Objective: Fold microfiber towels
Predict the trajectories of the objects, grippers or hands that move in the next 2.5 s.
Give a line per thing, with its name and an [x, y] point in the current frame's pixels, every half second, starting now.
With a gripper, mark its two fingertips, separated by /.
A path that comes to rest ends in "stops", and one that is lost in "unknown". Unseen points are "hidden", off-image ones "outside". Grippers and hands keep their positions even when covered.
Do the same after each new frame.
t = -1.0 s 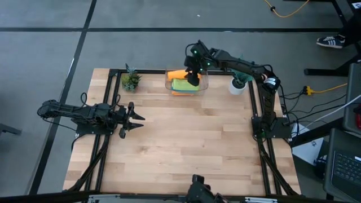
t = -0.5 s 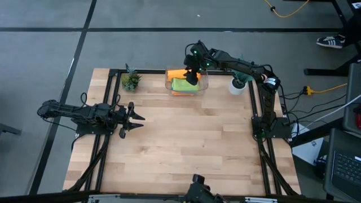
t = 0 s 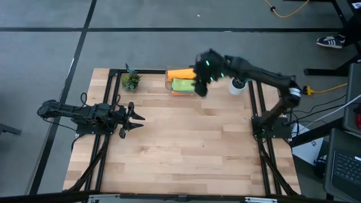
robot's right gripper: [190, 85]/[191, 80] [209, 117]/[209, 113] [225, 112]/[225, 108] [228, 113]/[227, 109] stops

